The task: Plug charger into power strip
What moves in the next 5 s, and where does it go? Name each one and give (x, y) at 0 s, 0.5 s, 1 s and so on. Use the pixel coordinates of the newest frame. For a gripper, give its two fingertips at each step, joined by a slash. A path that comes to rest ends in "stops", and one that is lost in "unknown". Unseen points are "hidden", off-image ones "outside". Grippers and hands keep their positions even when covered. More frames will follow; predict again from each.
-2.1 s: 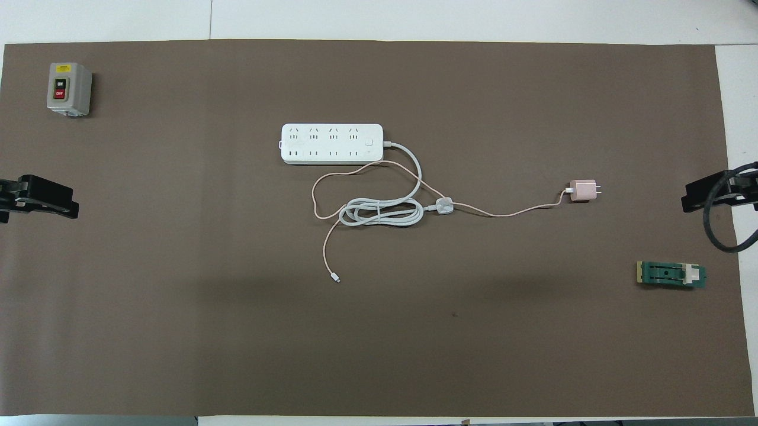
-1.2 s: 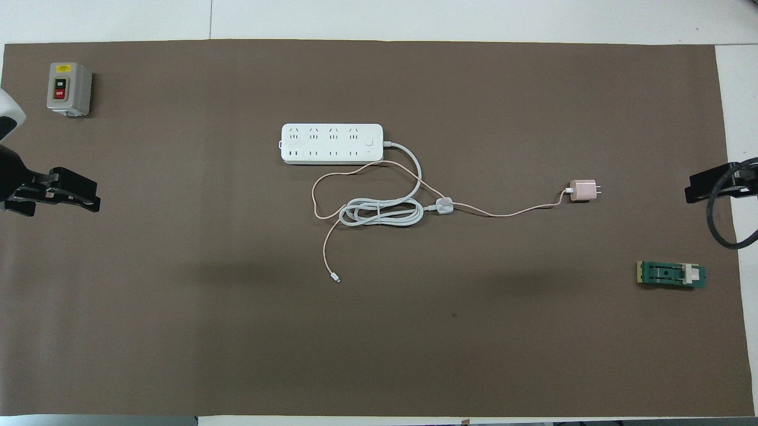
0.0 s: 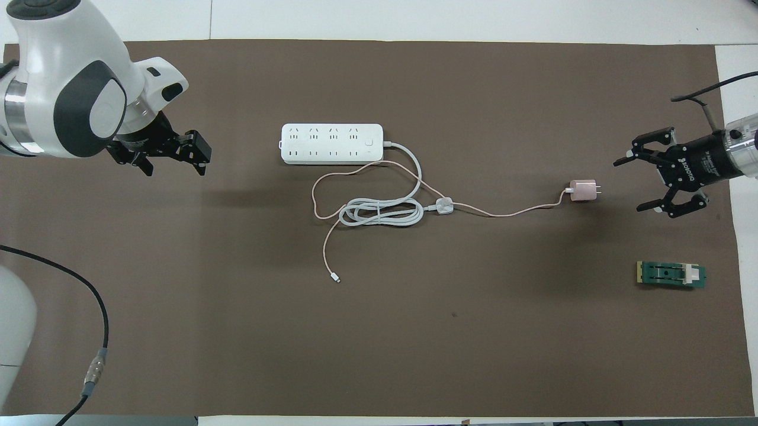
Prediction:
pink charger with cable: (583, 191) (583, 191) (583, 191) (584, 195) (584, 195) (544, 158) (488, 151) (437, 145) (366, 157) (346, 159) (351, 156)
robot's left gripper: (208, 169)/(159, 170) (259, 155)/(219, 164) (300, 109)/(277, 134) (316, 81)/(315, 110) (331, 108)/(340, 124) (335, 128)/(339, 145) (343, 138)/(345, 156) (343, 137)/(346, 155) (343, 138)/(345, 155) (343, 138)/(345, 155) (345, 143)/(348, 158)
robot's right gripper: (633, 206)/(613, 165) (604, 206)/(593, 164) (596, 212)/(587, 172) (586, 207)/(580, 181) (583, 202)/(578, 181) (539, 170)/(533, 147) (475, 161)/(470, 138) (409, 155)/(407, 131) (357, 169)/(354, 145) stops

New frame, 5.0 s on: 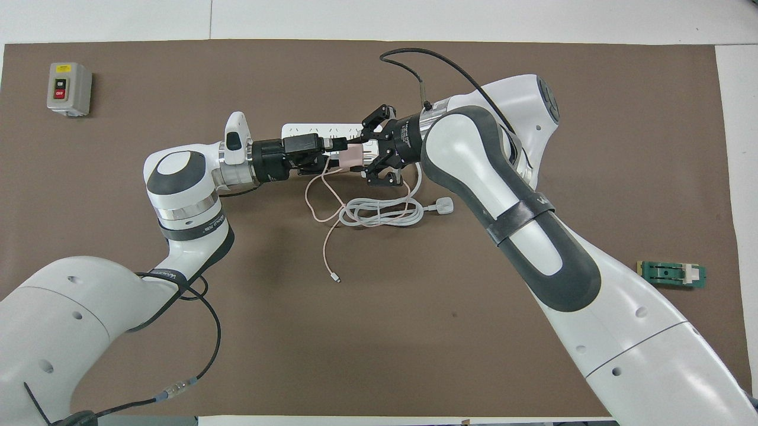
pink charger with cable: (352, 156) (352, 156) (352, 156) (352, 156) (351, 156) (351, 155) (349, 154) (340, 144) (309, 132) (261, 129) (210, 144)
robot's left gripper: (346, 144)/(348, 158) (345, 147)/(349, 161) (345, 151)/(351, 166) (345, 148)/(352, 164) (344, 150)/(352, 164) (352, 152)/(356, 159) (353, 151)/(356, 155) (341, 142)/(343, 146) (302, 123)/(302, 128) (229, 127)/(225, 137) (218, 153)/(207, 161)
robot's right gripper: (354, 168)/(352, 144) (354, 168)/(352, 144) (354, 168)/(352, 144) (354, 168)/(352, 144) (354, 168)/(352, 144) (353, 168)/(351, 144) (351, 165)/(350, 140) (380, 157)/(381, 112) (426, 148)/(426, 100) (496, 159)/(487, 108) (579, 182)/(554, 132)

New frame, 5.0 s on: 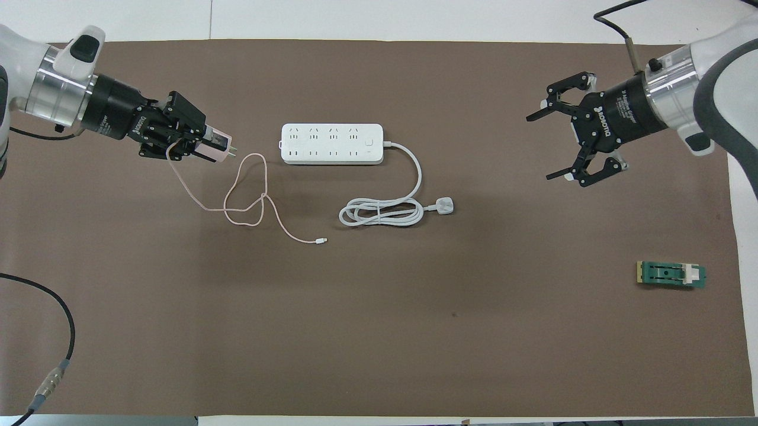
pink charger with cable: (214, 144) (148, 147) (105, 173) (155, 138) (203, 130) (269, 138) (282, 142) (285, 144) stops
robot's left gripper: (220, 152)/(209, 160) (159, 145)/(145, 152) (102, 173)/(86, 183) (135, 121)/(128, 140) (233, 132)/(232, 148) (271, 134)/(273, 148) (284, 140)/(285, 154) (284, 140)/(286, 153) (291, 141)/(293, 154) stops
robot's right gripper: (575, 181)/(551, 130) (647, 189)/(601, 158) (722, 182)/(660, 178) (749, 196)/(682, 196) stops

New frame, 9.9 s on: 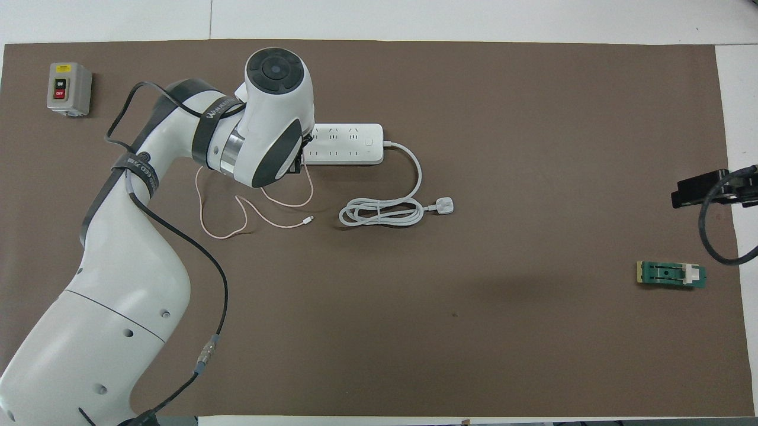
robot's left gripper: (293, 144)/(294, 158) (293, 144)/(294, 157) (293, 144)/(294, 157) (274, 131)/(277, 156) (215, 79)/(218, 126) (160, 104)/(128, 147) (112, 122)/(64, 157) (120, 115)/(63, 131) (122, 120)/(65, 127) (73, 179)/(12, 194) (78, 184)/(17, 202)

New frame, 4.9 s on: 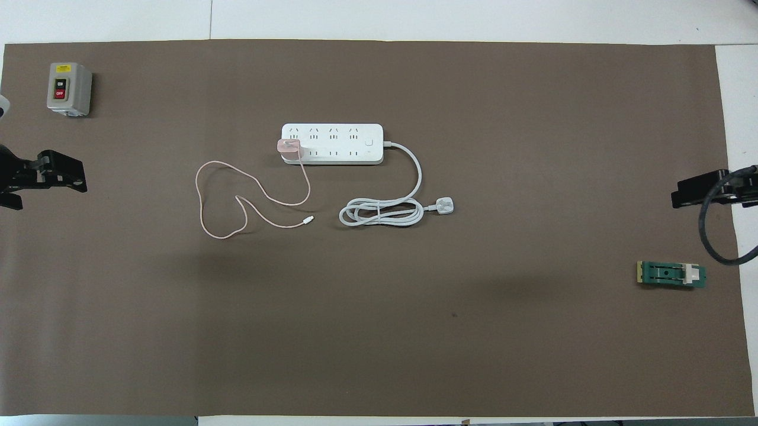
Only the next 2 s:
robot's left gripper: (78, 186)/(17, 203) (71, 184)/(11, 204) (90, 187)/(31, 204) (99, 191)/(39, 203) (100, 198)/(41, 204)

